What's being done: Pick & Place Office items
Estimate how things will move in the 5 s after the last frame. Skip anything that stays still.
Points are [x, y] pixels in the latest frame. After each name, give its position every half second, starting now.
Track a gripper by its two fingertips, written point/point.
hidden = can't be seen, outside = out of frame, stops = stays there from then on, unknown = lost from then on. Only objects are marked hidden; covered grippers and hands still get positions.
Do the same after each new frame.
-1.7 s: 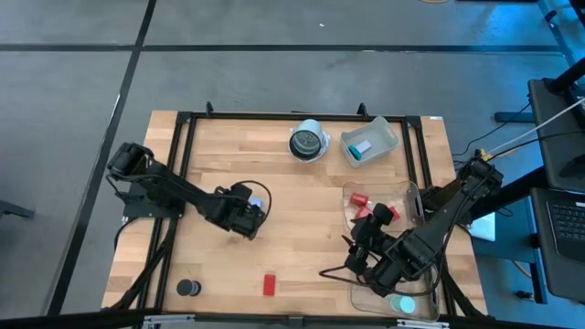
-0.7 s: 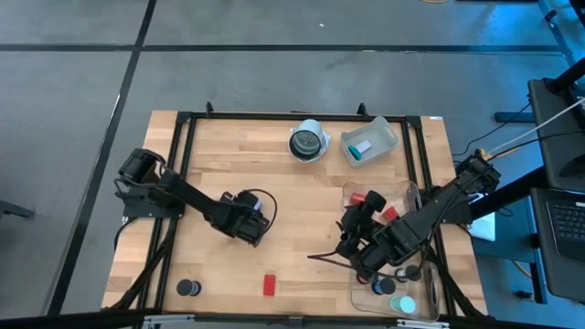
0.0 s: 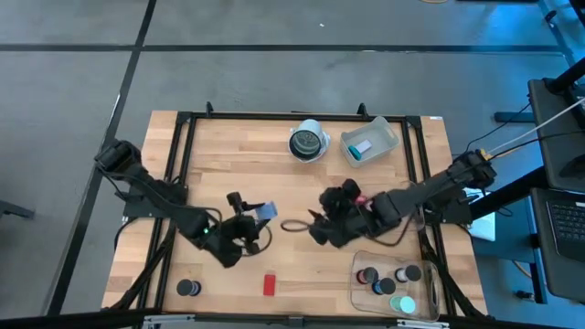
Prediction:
light blue block: [266, 211] [272, 201] [277, 194] [282, 190] [282, 188] hidden hidden hidden hidden hidden [374, 215]
robot's left gripper: [266, 205]/[270, 217] [269, 196]/[275, 208] [279, 188]/[286, 201] [279, 185]/[285, 198] [271, 175]/[284, 192] [255, 173]/[272, 187] [256, 173]/[272, 187] [255, 173]/[272, 187] [255, 173]/[272, 187] [255, 176]/[272, 190] [277, 224]/[282, 245]
robot's right gripper: [310, 211]/[321, 197] [281, 200]/[292, 185] [277, 201]/[287, 184] [279, 194]/[283, 187] [288, 186]/[292, 180] [372, 187]/[378, 182] [383, 204]/[390, 200] [373, 210]/[379, 206] [371, 211]/[378, 206] [367, 213]/[379, 204] [351, 201]/[364, 189]

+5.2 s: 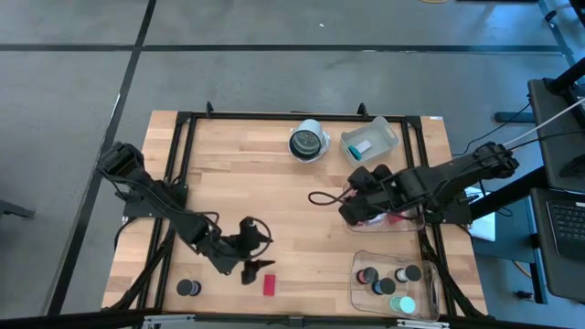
red rectangular block: [270, 285] hidden hidden hidden hidden [272, 282] hidden hidden hidden [266, 298] [266, 297]
robot's left gripper: [273, 242]/[275, 262] [273, 254]/[281, 266] [263, 264]/[276, 277] [262, 269]/[277, 278] [266, 275]/[280, 285] [267, 270]/[277, 282] [263, 289]/[272, 299] [267, 287]/[270, 301] [269, 300]/[267, 317] [266, 322]/outside [264, 319]/outside

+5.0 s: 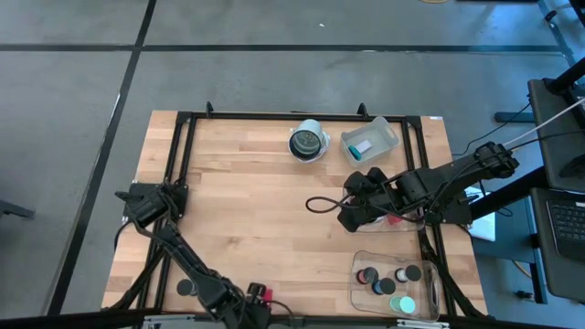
red rectangular block: [266, 297] [266, 292] [271, 281] [275, 276] [278, 271] [278, 270] hidden hidden [277, 270] [281, 264] [292, 244]
robot's left gripper: [264, 319]/outside [267, 316]/[264, 323] [271, 295]/[269, 301] [275, 286]/[274, 292] [270, 266]/[278, 278] [276, 260]/[285, 273] [278, 258]/[285, 273] [268, 258]/[278, 271] [270, 261]/[280, 275] [271, 262]/[278, 272] [285, 242]/[290, 252]

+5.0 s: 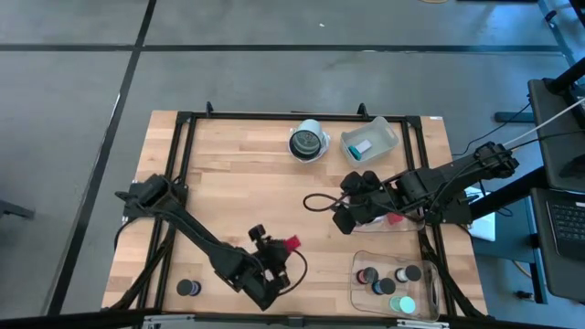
red rectangular block: [292, 244] [298, 218] [311, 205] [313, 203] [314, 198] hidden hidden hidden hidden hidden hidden
robot's left gripper: [285, 242]/[290, 252] [292, 213]/[298, 222] [305, 200]/[310, 209] [309, 197]/[314, 206] [309, 199]/[315, 210] [286, 194]/[301, 210] [275, 204]/[286, 224] [258, 204]/[269, 221] [255, 205]/[266, 222] [249, 217]/[258, 234] [198, 255]/[211, 268]
robot's right gripper: [332, 208]/[342, 194] [309, 215]/[316, 201] [308, 216]/[316, 200] [312, 211]/[317, 201] [314, 207]/[315, 204] [330, 171]/[333, 168] [358, 142]/[362, 140] [360, 143]/[363, 142] [358, 142]/[362, 142] [354, 143]/[364, 140] [347, 141]/[359, 136]

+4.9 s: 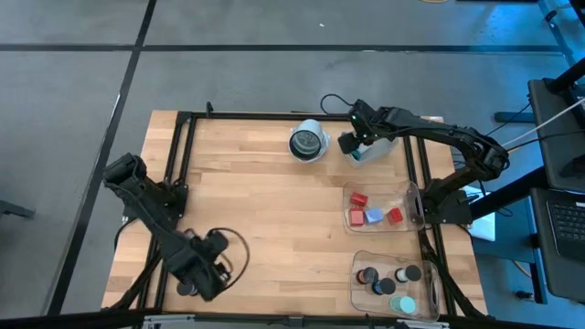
black-capped bottle with blue contents: [188, 288] hidden hidden hidden hidden hidden hidden [211, 249] [252, 216] [266, 209] [282, 213]
robot's left gripper: [207, 251]/[219, 266] [181, 268]/[197, 278] [181, 276]/[197, 286] [179, 277]/[195, 287] [180, 281]/[195, 291] [181, 281]/[195, 291] [180, 276]/[191, 285] [199, 246]/[210, 253] [241, 206]/[250, 218] [251, 206]/[261, 218] [267, 208]/[277, 221]
robot's right gripper: [350, 143]/[362, 139] [340, 143]/[351, 137] [337, 147]/[348, 141] [337, 147]/[348, 141] [337, 147]/[348, 141] [336, 149]/[346, 143] [336, 149]/[347, 143] [319, 155]/[328, 148] [291, 189]/[294, 172] [291, 217]/[290, 193] [288, 218]/[287, 189]

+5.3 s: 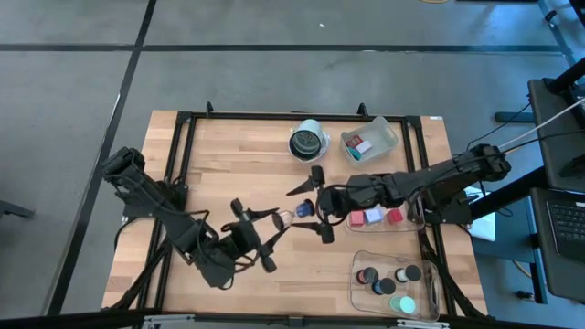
black-capped bottle with blue contents: [293, 215] [292, 217] [295, 217] [296, 219] [296, 219] [303, 178] hidden hidden hidden hidden hidden
robot's left gripper: [280, 208]/[289, 224] [280, 209]/[289, 225] [282, 210]/[290, 227] [282, 211]/[290, 227] [283, 211]/[292, 231] [278, 201]/[290, 222] [277, 193]/[288, 213] [266, 186]/[278, 205] [263, 186]/[276, 203] stops
robot's right gripper: [289, 222]/[286, 192] [293, 222]/[290, 193] [299, 228]/[293, 201] [299, 226]/[295, 211] [298, 225]/[295, 212] [305, 195]/[307, 183] [356, 204]/[363, 195] [386, 251]/[395, 243] [401, 271]/[413, 265] [401, 278]/[413, 272] [395, 280]/[407, 272]

